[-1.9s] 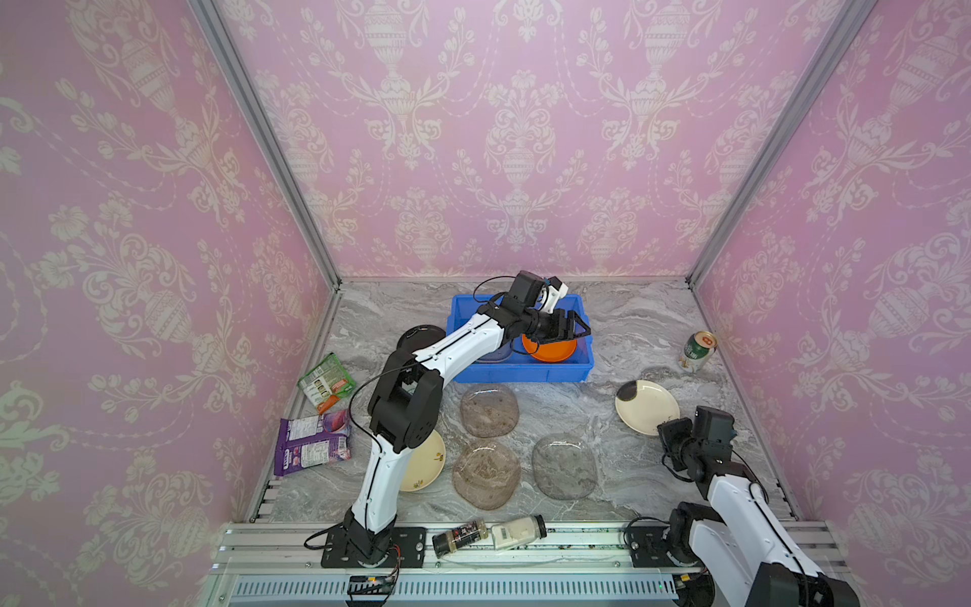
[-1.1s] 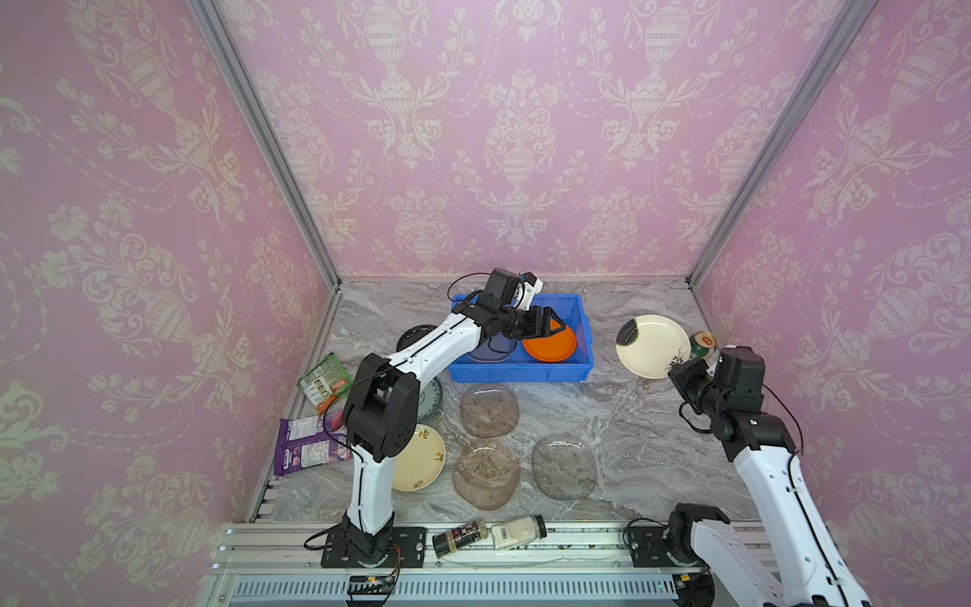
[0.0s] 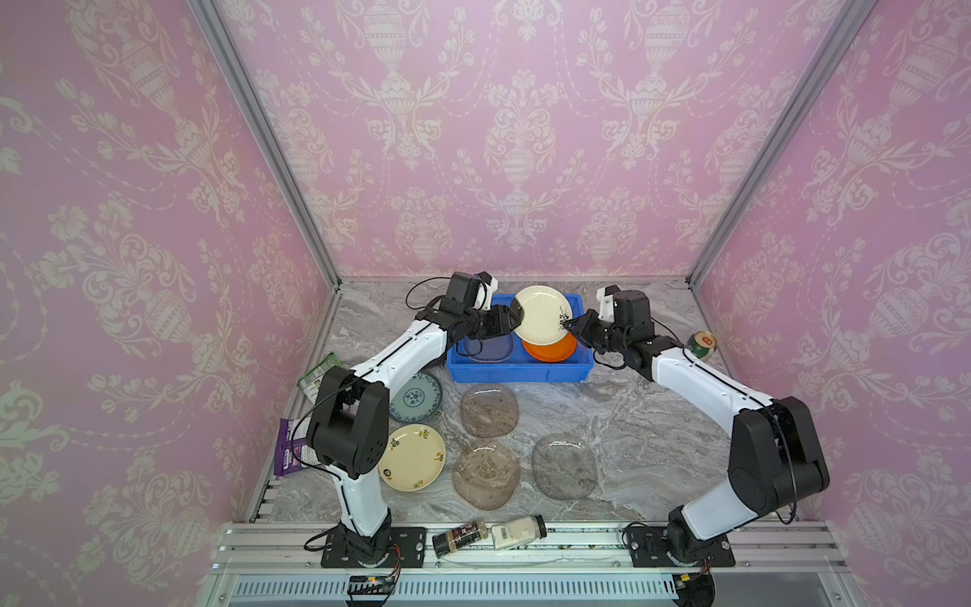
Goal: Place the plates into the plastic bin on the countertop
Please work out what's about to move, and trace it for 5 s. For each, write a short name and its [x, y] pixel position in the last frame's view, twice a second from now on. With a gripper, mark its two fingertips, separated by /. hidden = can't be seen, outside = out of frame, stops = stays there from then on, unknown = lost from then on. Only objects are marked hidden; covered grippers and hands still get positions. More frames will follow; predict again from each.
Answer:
cream plate with dark patch: [542, 316] [537, 317] [541, 324] [546, 333] [548, 339] stops
robot's left gripper: [505, 326]/[519, 322] [510, 320]/[511, 320] [516, 329]/[517, 328] [527, 335]/[527, 334] [523, 336]/[531, 334] [515, 339]/[530, 336] [521, 335]/[533, 333] [531, 338]/[540, 337] [538, 334]/[547, 333] [538, 304]/[551, 303] [527, 345]/[539, 344]
robot's right gripper: [565, 324]/[565, 324] [560, 327]/[564, 330] [610, 309]/[618, 320] [608, 321]/[616, 331] [606, 325]/[614, 336] [605, 331]/[613, 342] [602, 334]/[610, 344] [601, 340]/[608, 349] [605, 337]/[611, 345] [597, 396]/[604, 399] [589, 452]/[598, 453]

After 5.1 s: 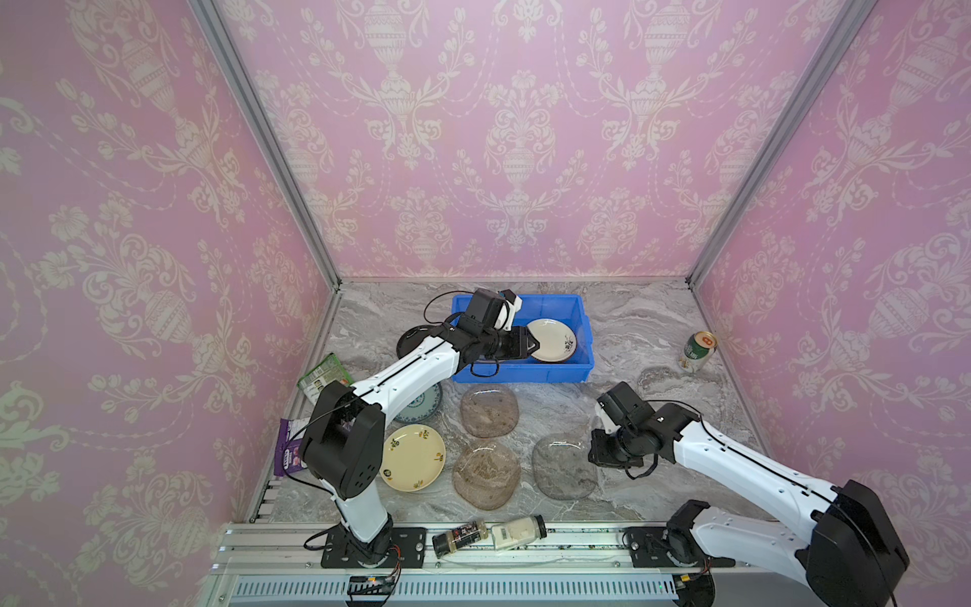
clear grey glass plate: [564, 467] [564, 467] [560, 463] [568, 452] [578, 373] [540, 323] [499, 329] [491, 333] [489, 340] stops
robot's left gripper: [527, 347]/[539, 346] [528, 346]/[539, 344] [530, 343]/[540, 342] [528, 341]/[539, 340] [504, 324]/[514, 322] [475, 316]/[483, 313] stops
robot's right gripper: [590, 458]/[598, 459] [592, 466]/[600, 467] [587, 467]/[588, 467] [598, 457]/[598, 457] [612, 378]/[612, 378] [568, 316]/[568, 316] [528, 323]/[528, 323] [514, 329]/[514, 329] [507, 330]/[515, 332] [505, 334]/[512, 336] [503, 339]/[508, 341]

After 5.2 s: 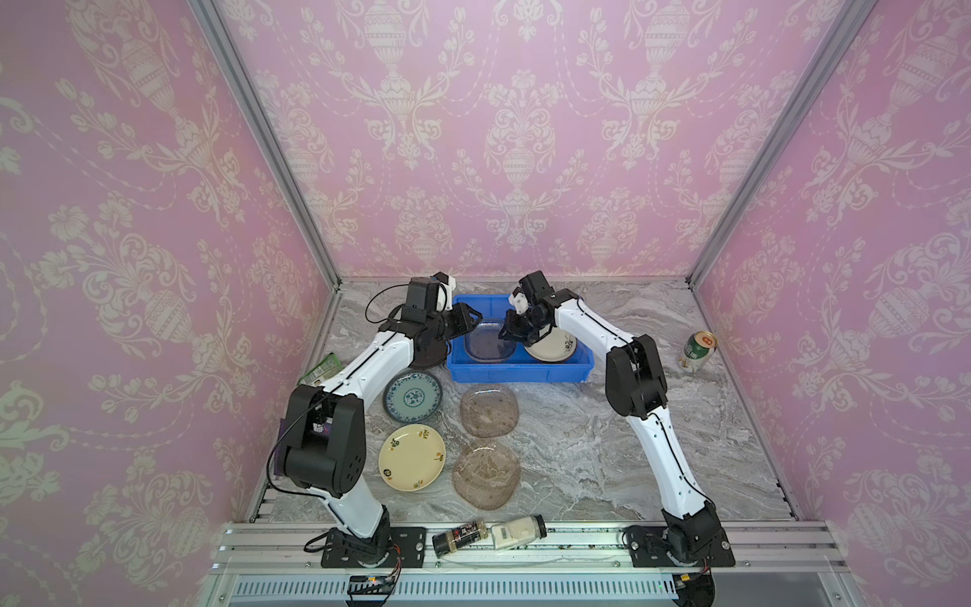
brown tinted glass plate: [485, 475] [485, 475] [485, 475] [485, 475] [485, 475] [486, 476] [487, 477] [498, 447] [514, 408] [525, 388] [526, 373]
robot's left gripper: [473, 320]/[481, 317] [480, 343]/[490, 340] [491, 381]/[502, 380] [490, 380]/[501, 378] [489, 383]/[500, 381] [490, 381]/[501, 379] [490, 381]/[501, 379] [490, 371]/[502, 370] [494, 357]/[510, 359] [501, 361]/[512, 363] [508, 362]/[509, 363]
robot's right gripper: [500, 336]/[504, 337] [513, 299]/[522, 302] [520, 415]/[531, 413] [520, 461]/[530, 458] [511, 470]/[518, 469] [512, 469]/[515, 468] [515, 468]/[515, 468] [520, 456]/[521, 456] [548, 394]/[548, 394] [554, 384]/[555, 384] [549, 373]/[558, 373]

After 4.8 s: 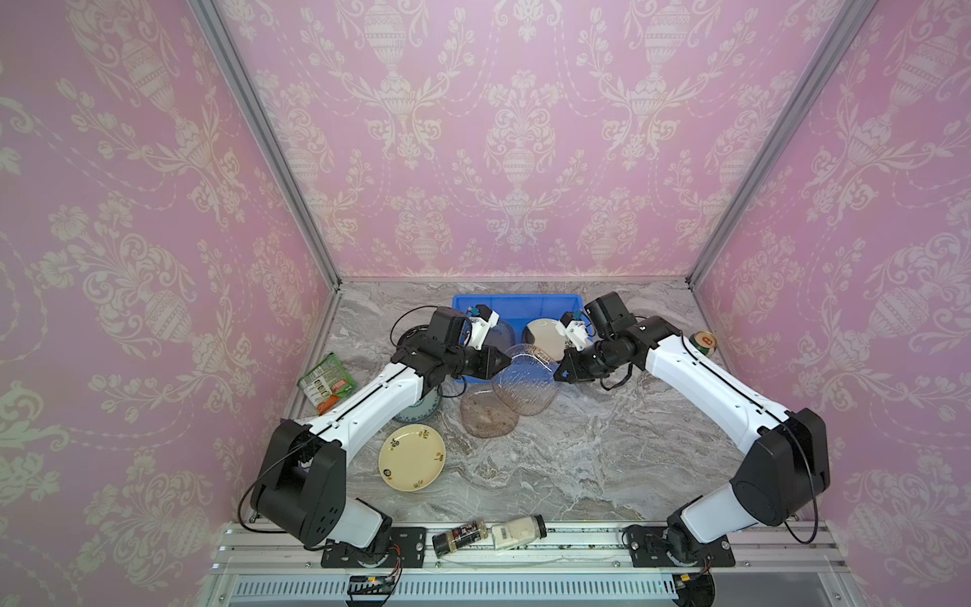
brown tinted glass plate: [526, 379] [526, 364] [519, 351] [509, 342] [494, 330] [492, 335] stops
robot's left gripper: [507, 361]/[510, 362] [505, 353]/[506, 353] [496, 344]/[497, 343] [476, 340]/[498, 337] [447, 336]/[473, 332] [445, 342]/[471, 337] [445, 342]/[471, 338] [448, 347]/[474, 343] stops
robot's right gripper: [555, 377]/[556, 377] [547, 363]/[560, 364] [544, 353]/[550, 355] [535, 338]/[535, 338] [517, 325]/[517, 325] [513, 326]/[513, 326] [504, 321]/[518, 322] [508, 329]/[519, 330] [523, 306]/[532, 308] [536, 351]/[548, 355] [537, 374]/[548, 380]

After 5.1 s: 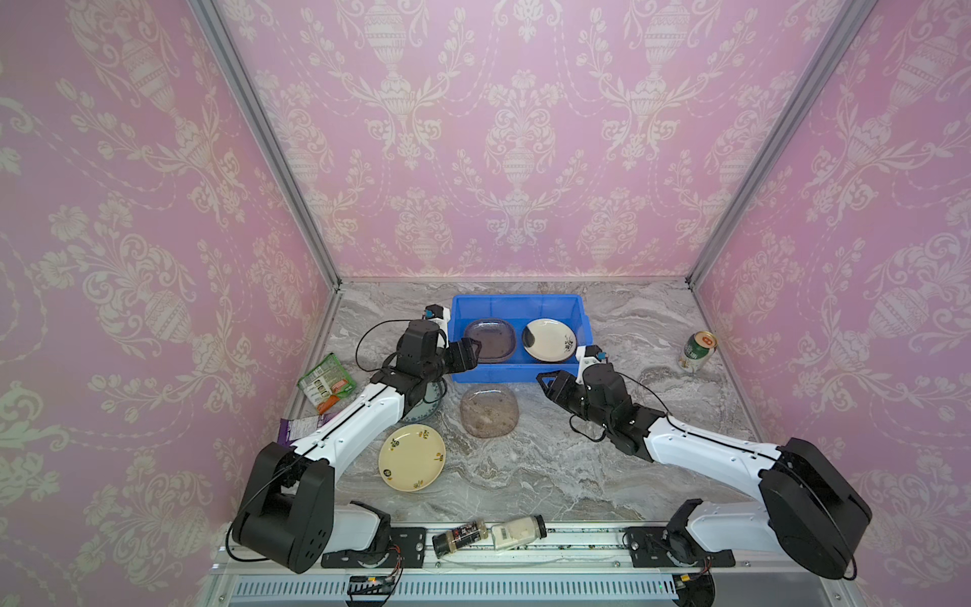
brown tinted glass plate: [489, 410] [489, 410] [489, 410] [488, 410] [486, 409] [490, 403] [493, 399] [494, 332] [490, 325] [487, 331] [487, 336]
robot's left gripper: [456, 349]/[480, 345] [456, 349]/[480, 345] [455, 348]/[480, 344] [456, 348]/[480, 344] [454, 350]/[479, 346] [453, 351]/[478, 347] [449, 348]/[473, 343] [439, 336]/[462, 329] stops
robot's right gripper: [538, 376]/[548, 383] [527, 395]/[535, 405] [515, 400]/[522, 408] [511, 406]/[518, 413] [508, 410]/[511, 413] [510, 412]/[510, 412] [519, 402]/[519, 402] [529, 316]/[529, 316] [515, 314]/[515, 314] [510, 326]/[511, 326] [504, 321]/[514, 324]

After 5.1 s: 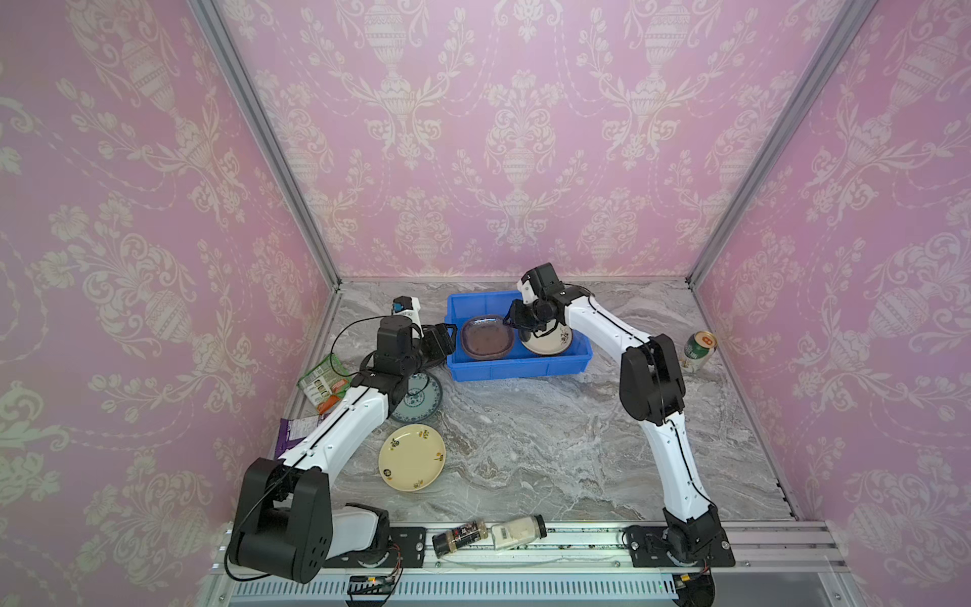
black plate: [423, 346] [423, 346] [423, 346] [423, 346] [423, 346] [423, 346] [423, 346] [423, 346] [425, 346] [422, 329] [420, 308]
robot's left gripper: [432, 335]/[455, 328] [426, 334]/[450, 326] [389, 336]/[410, 324] [377, 344]/[388, 333] [385, 346]/[396, 337] [387, 350]/[397, 340] [393, 350]/[402, 341] [400, 348]/[406, 340] [403, 348]/[406, 344] [405, 347]/[405, 347] [389, 334]/[390, 334]
robot's right gripper: [504, 322]/[513, 324] [504, 332]/[510, 333] [504, 310]/[510, 312] [513, 305]/[519, 307] [512, 308]/[518, 309] [513, 306]/[518, 307] [514, 308]/[518, 309] [518, 310]/[522, 312] [522, 310]/[525, 312] [531, 311]/[535, 313] [571, 296]/[575, 298]

